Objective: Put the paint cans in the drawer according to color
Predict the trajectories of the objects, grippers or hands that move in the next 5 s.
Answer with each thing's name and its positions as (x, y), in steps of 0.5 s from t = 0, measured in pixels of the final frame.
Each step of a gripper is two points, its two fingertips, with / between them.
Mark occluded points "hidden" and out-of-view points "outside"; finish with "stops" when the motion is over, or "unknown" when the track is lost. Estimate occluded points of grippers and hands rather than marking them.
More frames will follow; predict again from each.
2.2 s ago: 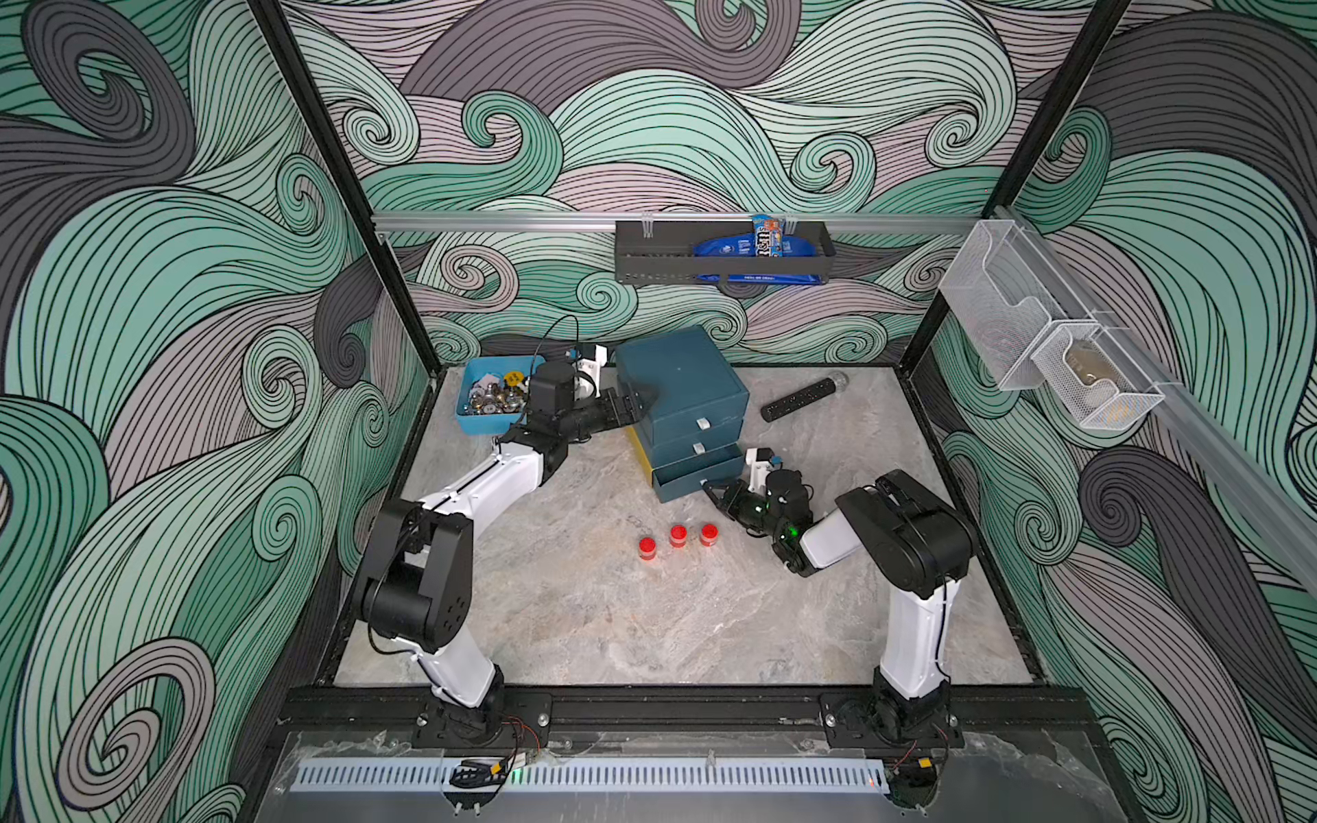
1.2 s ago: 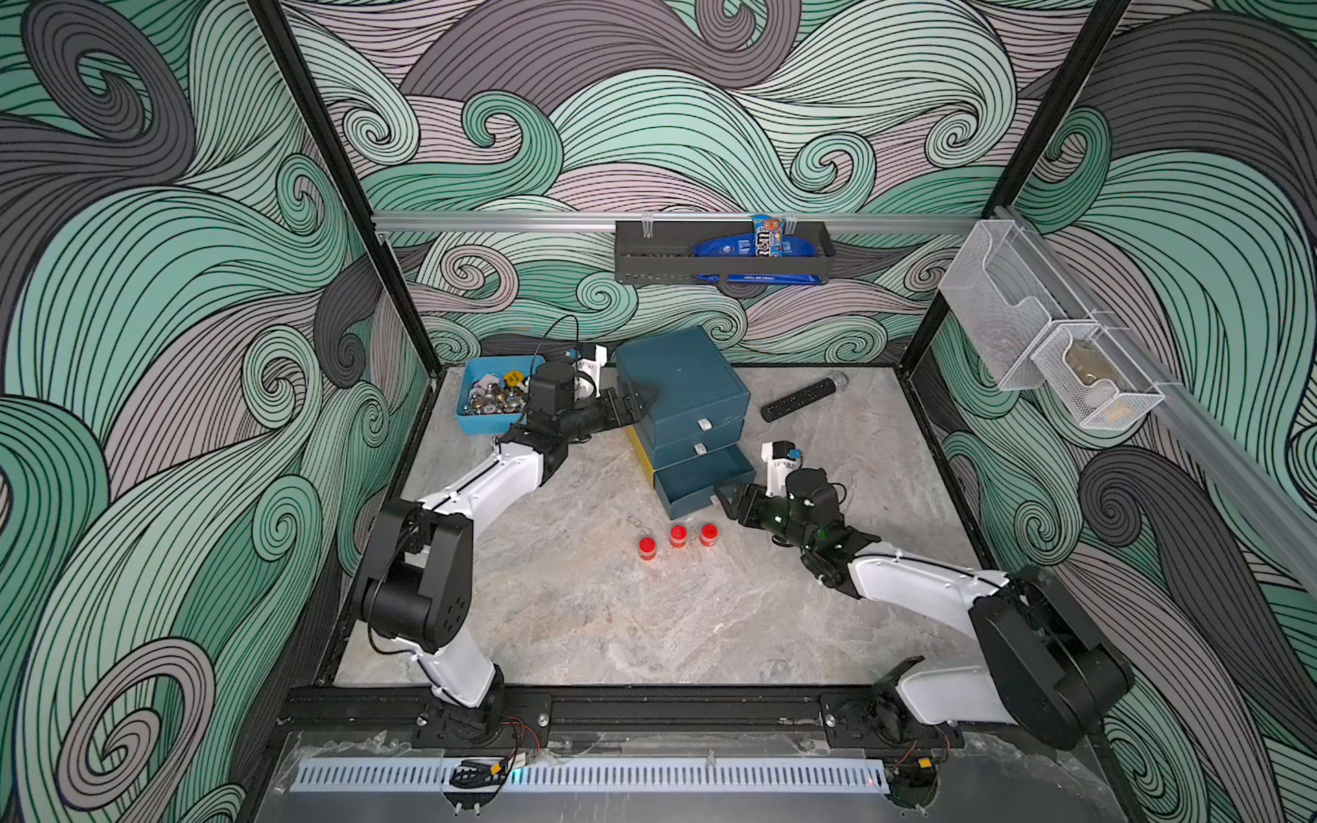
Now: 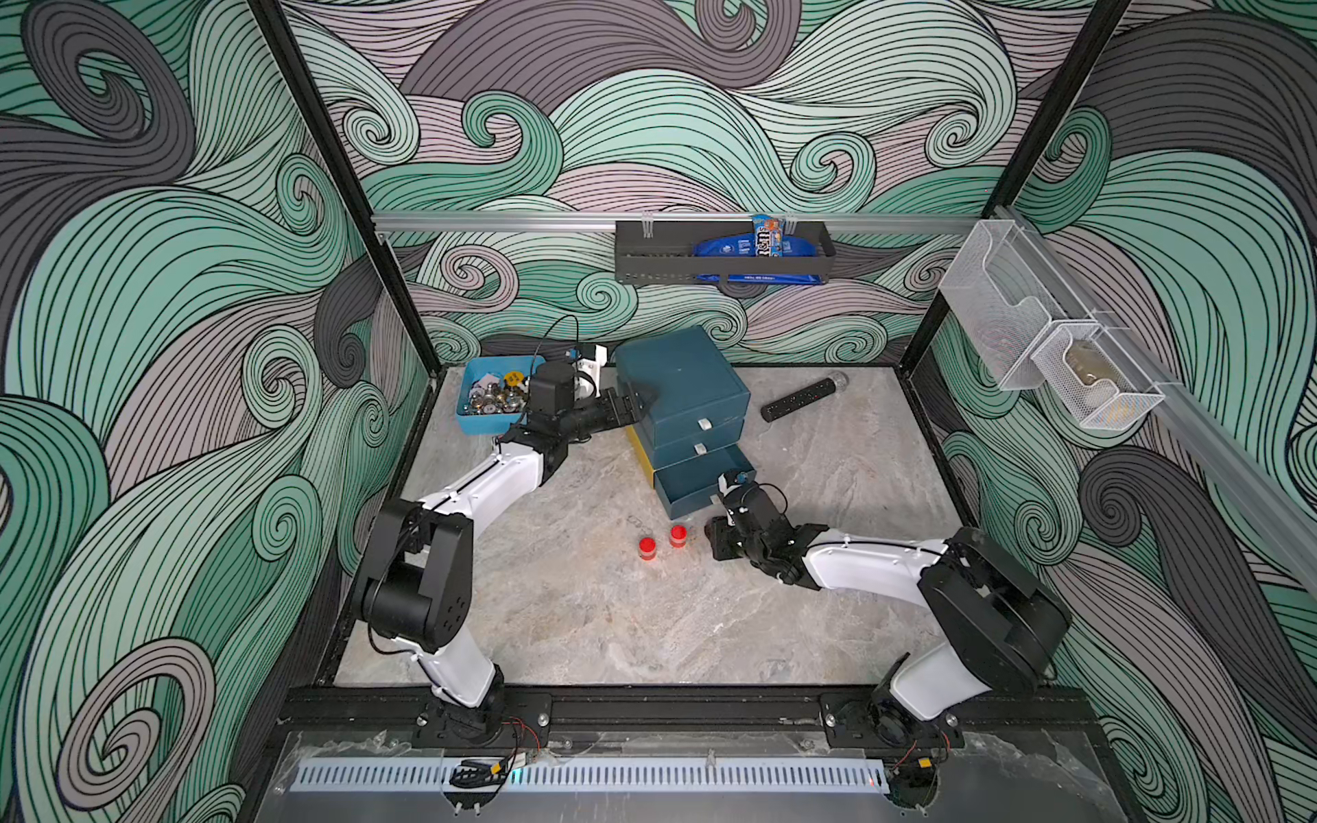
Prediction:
red paint can: (677, 535) (677, 535) (677, 535) (677, 535) (677, 535) hidden hidden (703, 493) (714, 461) hidden (696, 477)
right gripper: (706, 533)/(716, 521) (718, 491)/(728, 477) (709, 492)/(721, 476) (682, 531)/(697, 515) (668, 542)/(682, 526) (667, 539)/(680, 525) (678, 533)/(691, 520) (696, 499)/(710, 486) (706, 470)/(720, 457) (702, 476)/(714, 461) (702, 481)/(710, 463)

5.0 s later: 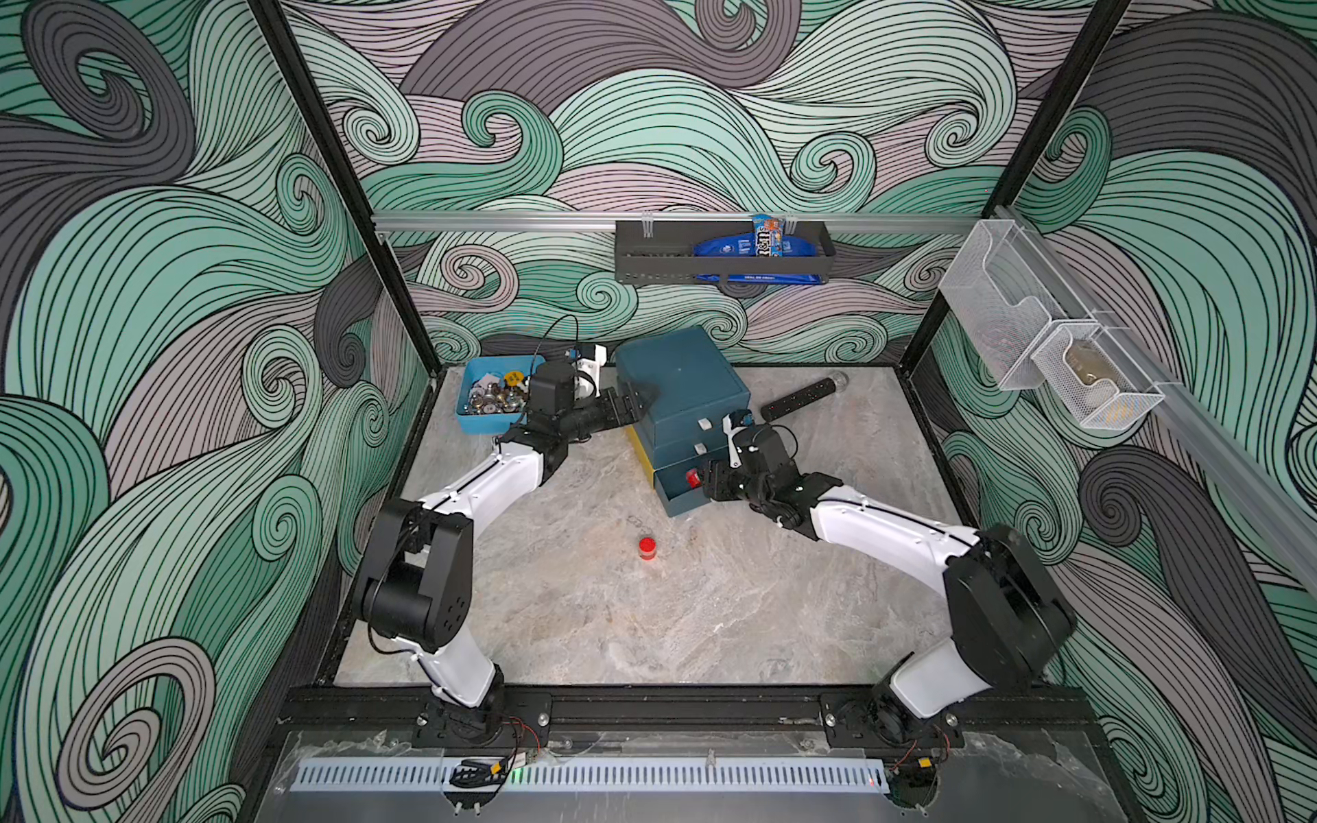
red paint can: (646, 547) hidden hidden hidden (656, 525) hidden hidden (681, 488) (676, 478) hidden hidden
teal drawer: (704, 479) (704, 479) (704, 479) (704, 479) (704, 479) (704, 479) (704, 479) (704, 479) (698, 470) (692, 458) (689, 453)
right gripper: (702, 481)/(710, 463) (665, 522)/(678, 504) (636, 554)/(652, 539) (642, 543)/(655, 531) (658, 516)/(671, 504) (676, 482)/(689, 469) (699, 497)/(711, 478) (747, 518)/(753, 494) (727, 497)/(734, 482) (708, 474)/(717, 465) (735, 462)/(738, 434)

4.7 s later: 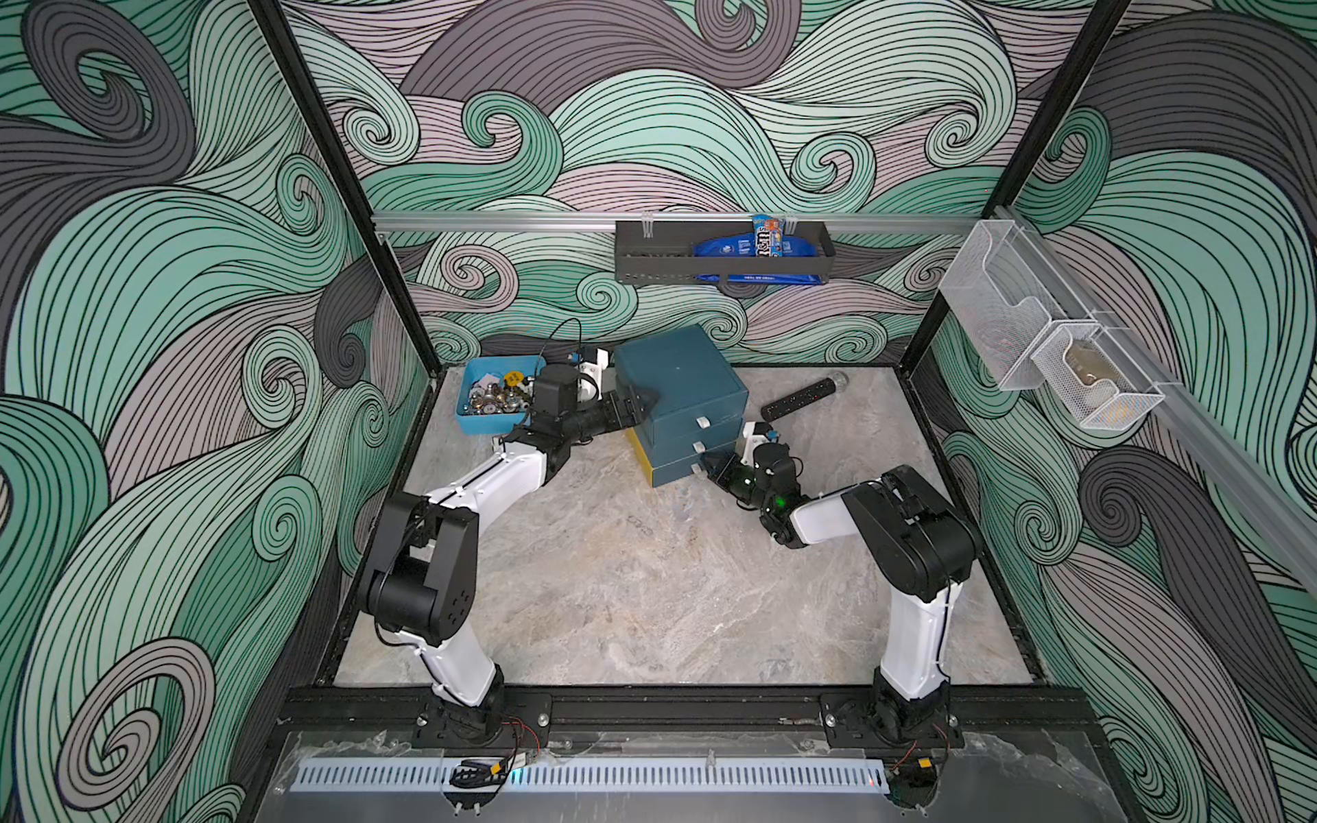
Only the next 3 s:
left gripper: (640, 391)/(648, 416) (621, 393)/(633, 418) (498, 430)/(558, 427) (469, 499)/(530, 485) (469, 473)/(527, 461) stops
right gripper: (702, 465)/(710, 457) (759, 463)/(760, 424) (838, 497)/(859, 455) (841, 515)/(863, 477) (831, 506)/(846, 467) stops

